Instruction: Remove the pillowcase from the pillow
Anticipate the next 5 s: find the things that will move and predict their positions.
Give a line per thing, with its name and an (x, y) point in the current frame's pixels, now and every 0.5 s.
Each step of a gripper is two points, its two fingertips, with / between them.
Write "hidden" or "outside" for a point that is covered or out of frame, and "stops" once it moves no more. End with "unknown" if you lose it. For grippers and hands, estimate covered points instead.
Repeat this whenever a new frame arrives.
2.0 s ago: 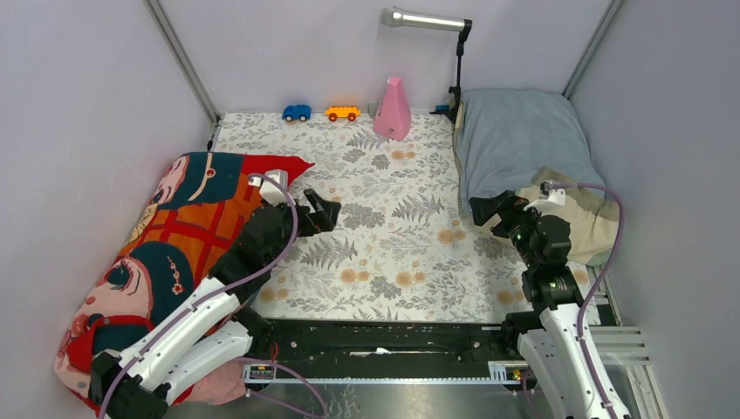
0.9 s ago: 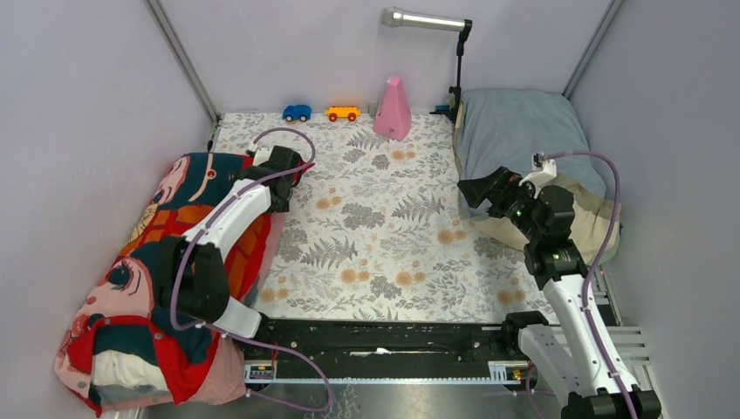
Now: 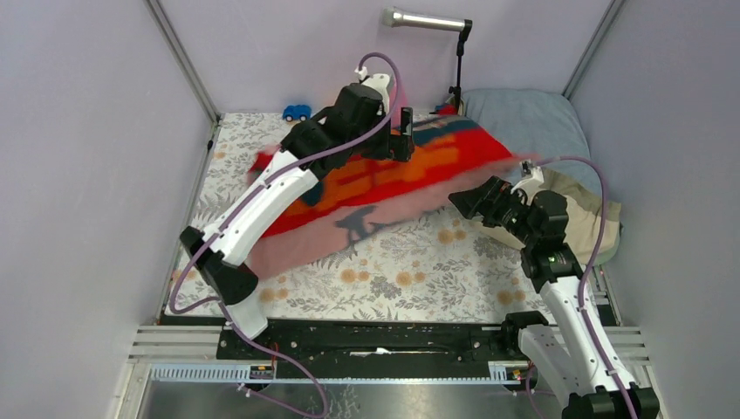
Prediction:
red patterned pillowcase: (372, 189) (399, 188) (399, 188) (399, 188) (396, 192) (395, 192) (396, 192) (399, 194) (405, 192) stops
robot's left gripper: (375, 143)/(411, 147) (269, 186)/(302, 173) (282, 213)/(308, 197) (276, 219)/(299, 202) (289, 234)/(309, 218) (283, 235)/(305, 218) (270, 238)/(292, 218) (285, 230)/(306, 215) (289, 232)/(303, 218) (309, 256)/(318, 237) (307, 219)/(316, 204)
robot's right gripper: (449, 195)/(469, 200) (408, 209)/(434, 207) (391, 214)/(422, 208) (443, 198)/(443, 198) (452, 170)/(481, 174) (370, 197)/(402, 186) (325, 231)/(353, 212) (370, 218)/(371, 217) (400, 207)/(400, 206) stops

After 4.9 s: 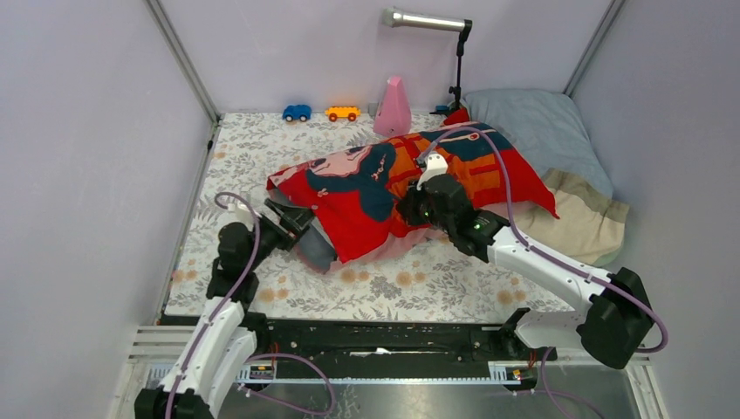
white pillow: (402, 192) (400, 194) (400, 194) (400, 194) (400, 194) (400, 194) hidden hidden hidden (387, 194) (387, 193)
robot's left gripper: (309, 225)/(318, 209) (316, 224)/(324, 207) (313, 225)/(322, 209) (313, 224)/(322, 209) (310, 226)/(322, 211) (297, 230)/(311, 213) (318, 230)/(321, 223) (317, 227)/(317, 226) (315, 225)/(315, 225) (290, 209)/(291, 208) (297, 203)/(297, 203)
robot's right gripper: (399, 205)/(400, 205) (384, 211)/(408, 205) (340, 220)/(366, 199) (322, 237)/(341, 218) (329, 220)/(329, 220) (347, 207)/(347, 207) (336, 215)/(355, 205) (303, 225)/(323, 205) (313, 230)/(313, 230) (403, 176)/(403, 176) (365, 207)/(389, 193)

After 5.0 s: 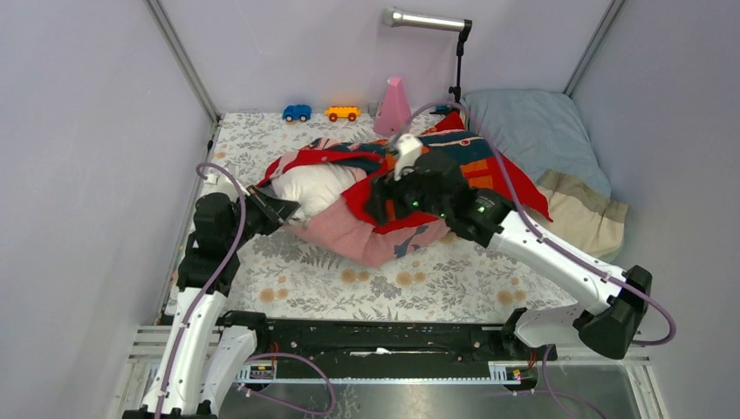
red patterned pillowcase: (413, 191) (414, 186) (418, 183) (411, 190) (414, 189) (414, 189) (422, 194) (425, 194) (425, 194) (429, 189) (439, 178)
white pillow: (387, 193) (385, 188) (378, 190) (379, 192) (379, 191) (379, 191) (388, 200) (390, 196) (391, 194) (394, 189) (398, 179)
robot's left gripper: (297, 203)/(297, 203) (302, 193)/(302, 193) (279, 191)/(279, 190) (296, 194)/(297, 194) (306, 191)/(307, 191) (307, 192)/(308, 192) (288, 192)/(302, 183) (270, 193)/(294, 178) (263, 188)/(290, 180) (284, 171)/(301, 162) (317, 195)/(328, 184)
robot's right gripper: (363, 209)/(387, 193) (346, 221)/(372, 201) (412, 208)/(426, 204) (408, 194)/(440, 185) (338, 216)/(363, 192) (309, 235)/(327, 199) (344, 220)/(344, 219) (374, 203)/(375, 203) (376, 202)/(377, 202) (396, 191)/(396, 191) (434, 168)/(434, 168)

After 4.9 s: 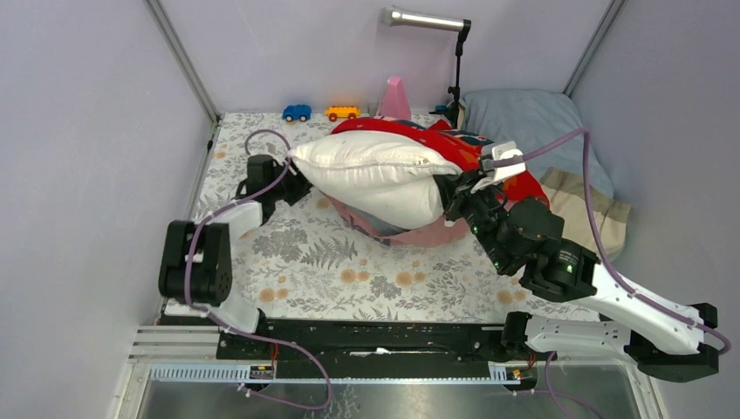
red patterned pillowcase: (439, 177) (434, 185) (426, 194) (411, 216) (409, 217) (418, 212) (429, 207) (416, 206) (410, 207) stops
white pillow: (400, 178) (386, 187) (384, 204) (380, 232) (381, 235) (379, 232) (375, 226) (345, 217) (338, 217) stops
robot's left gripper: (311, 189)/(323, 178) (287, 189)/(302, 169) (268, 213)/(280, 185) (267, 237)/(282, 211) (276, 253)/(292, 230) (292, 247)/(306, 226) (302, 229)/(302, 228) (248, 202)/(249, 201) (255, 210)/(257, 206) (237, 208)/(252, 183) (270, 213)/(291, 193)
robot's right gripper: (437, 168)/(437, 168) (395, 184)/(396, 184) (340, 231)/(357, 211) (333, 234)/(359, 204) (341, 224)/(341, 224) (367, 198)/(368, 198) (393, 187)/(394, 186) (430, 175)/(431, 176) (416, 168)/(441, 170) (405, 172)/(432, 172) (393, 174)/(415, 176)

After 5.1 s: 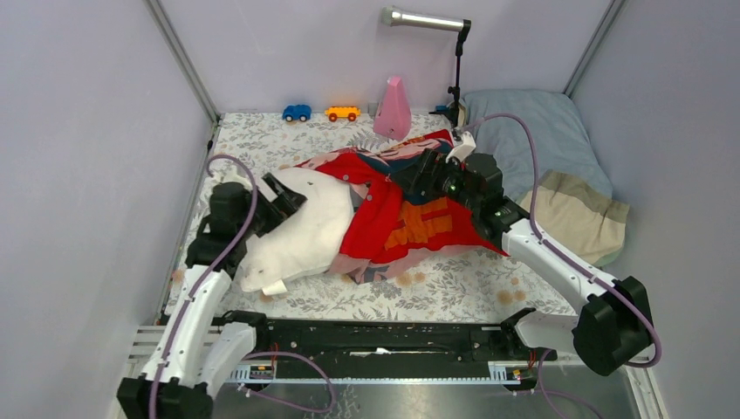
red patterned pillowcase: (409, 207) (411, 210) (408, 212) (407, 216) (389, 223) (373, 227) (372, 226) (367, 215) (361, 210) (368, 197) (363, 197)
white pillow: (338, 220) (339, 222) (339, 222) (339, 211) (315, 198) (312, 206) (311, 206) (306, 213) (305, 212) (311, 202) (312, 199)
robot's left gripper: (280, 215)/(303, 197) (282, 227)/(313, 212) (302, 230)/(338, 228) (309, 219)/(310, 219) (275, 177)/(276, 177) (273, 183)/(274, 182) (274, 184)/(274, 183) (253, 190)/(254, 190) (250, 185)/(250, 185) (262, 170)/(263, 169) (268, 171)/(269, 170)
robot's right gripper: (391, 175)/(413, 177) (363, 186)/(388, 181) (384, 192)/(384, 192) (407, 192)/(407, 192) (420, 177)/(429, 177) (374, 241)/(402, 223) (404, 284)/(432, 270) (438, 241)/(438, 241) (477, 186)/(477, 186) (429, 138)/(466, 139) (360, 200)/(389, 175)

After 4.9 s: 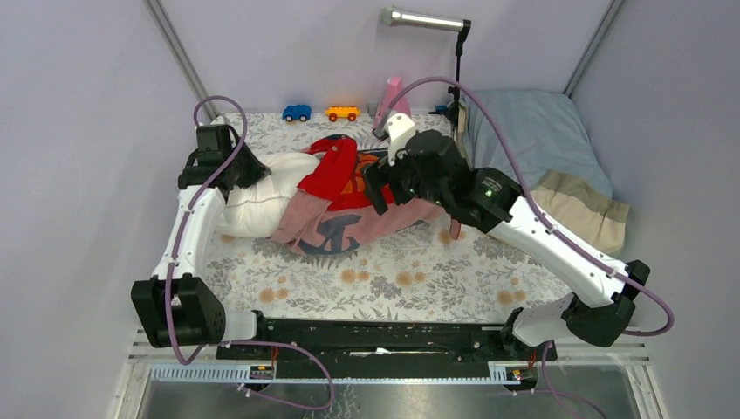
red patterned pillowcase: (363, 197) (362, 197) (371, 185) (383, 178) (426, 165) (422, 165) (418, 163) (414, 156) (413, 149) (422, 146) (419, 157)
white pillow: (312, 199) (312, 199) (317, 195) (324, 193) (355, 187) (352, 184) (346, 180) (342, 176) (340, 174) (339, 177) (333, 187)
robot's left gripper: (268, 171)/(269, 170) (269, 172)/(269, 172) (269, 171)/(269, 171) (277, 172)/(278, 171) (261, 155)/(290, 142) (301, 176)/(336, 180) (315, 174)/(318, 174) (308, 159)/(310, 158) (308, 158)/(310, 158) (288, 155)/(291, 154) (265, 159)/(290, 153)
robot's right gripper: (365, 192)/(395, 170) (354, 216)/(369, 197) (405, 179)/(405, 179) (451, 158)/(451, 158) (448, 99)/(448, 99) (434, 94)/(434, 94) (413, 120)/(447, 117) (386, 193)/(420, 183) (370, 194)/(377, 193) (459, 174)/(459, 174) (453, 168)/(455, 169)

